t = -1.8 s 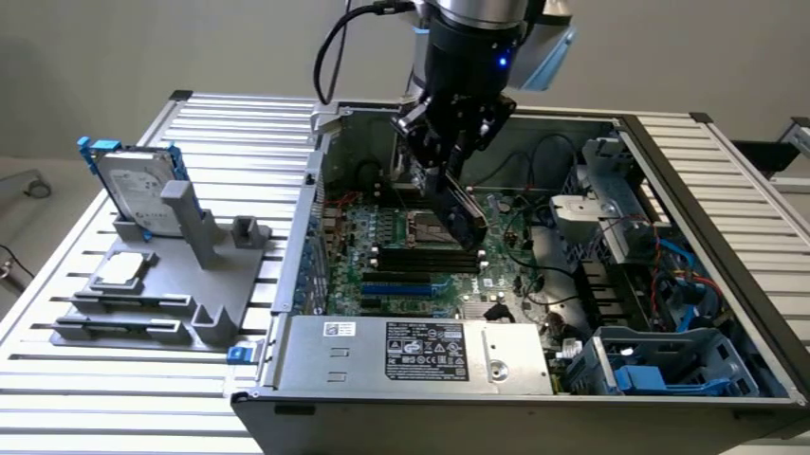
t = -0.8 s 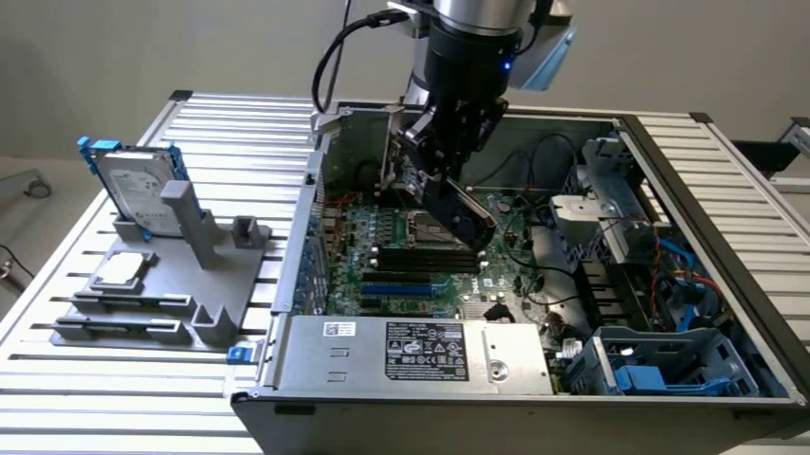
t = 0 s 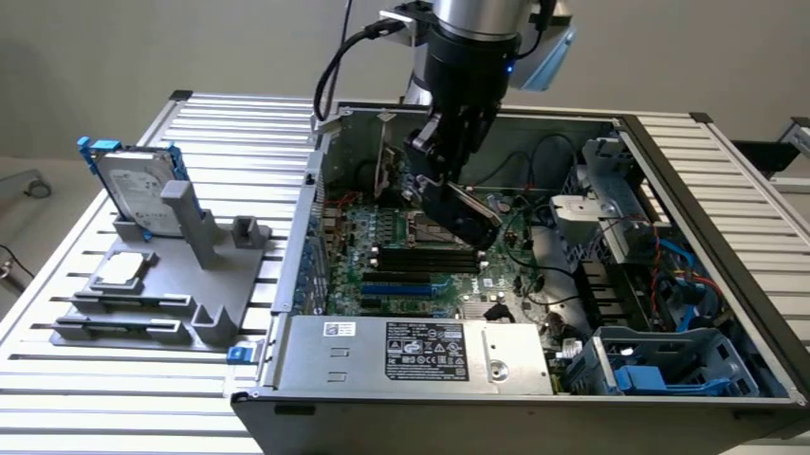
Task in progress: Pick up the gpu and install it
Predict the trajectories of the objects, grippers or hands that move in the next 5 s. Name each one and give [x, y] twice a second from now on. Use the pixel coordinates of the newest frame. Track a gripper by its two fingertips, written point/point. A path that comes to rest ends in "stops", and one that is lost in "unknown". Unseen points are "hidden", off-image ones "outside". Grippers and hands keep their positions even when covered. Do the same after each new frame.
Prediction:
black graphics card: [438, 200] [438, 202] [438, 203] [437, 206] [437, 209] [438, 212] [438, 216] [439, 220] [438, 224] [433, 228] [429, 231]
gripper: [443, 187]/[435, 195] [443, 190]/[436, 197] [442, 193]/[436, 201] [442, 197]/[437, 206] [441, 201]/[438, 210] [441, 204]/[439, 213] [440, 207]/[439, 216] [440, 209]/[440, 219] [439, 214]/[439, 223] [433, 219]/[434, 229] [431, 225]/[432, 235]

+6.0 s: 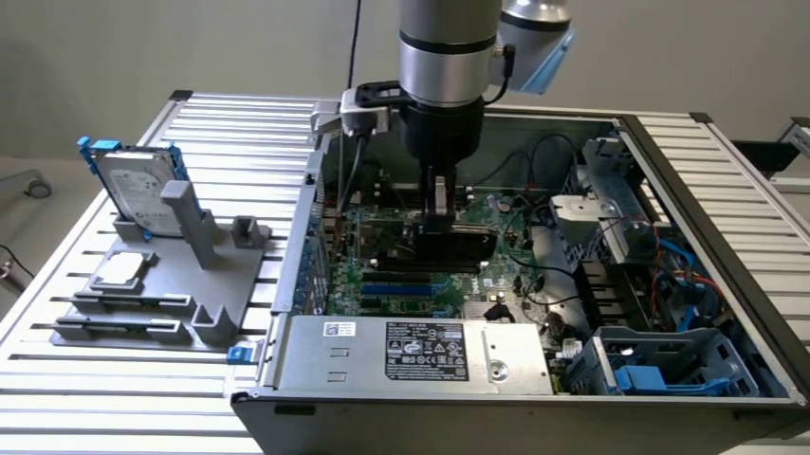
black graphics card: [420, 239] [414, 244] [408, 248] [402, 253] [402, 255] [400, 256] [399, 258] [397, 260] stops
gripper: [430, 229]/[431, 239] [421, 233]/[422, 244] [413, 239]/[413, 250] [404, 241]/[405, 252] [404, 242]/[404, 253] [403, 245]/[404, 256] [403, 247]/[403, 258] [402, 249]/[403, 260] stops

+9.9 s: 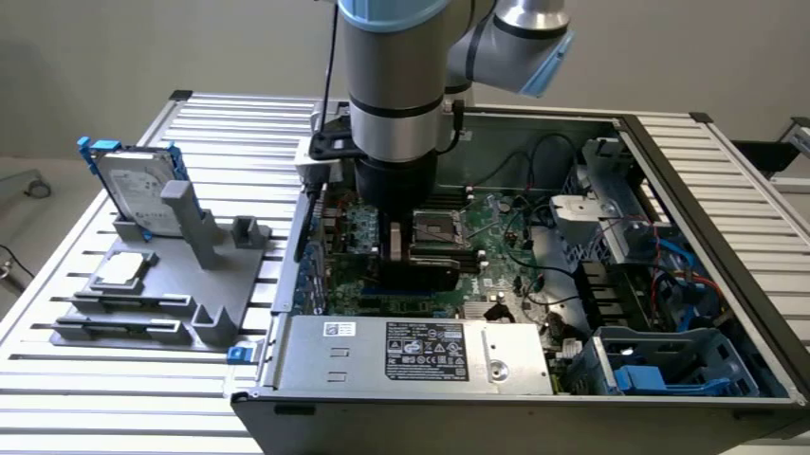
gripper: [396, 262]/[396, 273] [395, 262]/[396, 273] [395, 262]/[395, 273] [395, 262]/[395, 274] [395, 260]/[395, 276] [395, 257]/[395, 278] [394, 254]/[395, 275] [394, 249]/[395, 270] [394, 242]/[395, 263] [394, 238]/[395, 253] [394, 243]/[395, 245]

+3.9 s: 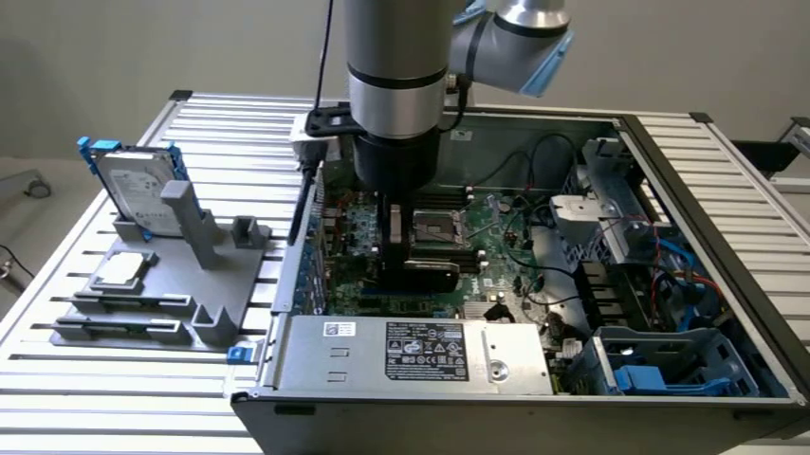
gripper: [394, 243]/[395, 264] [394, 237]/[395, 255] [394, 242]/[395, 247] [394, 246]/[394, 246] [393, 249]/[393, 250] stops

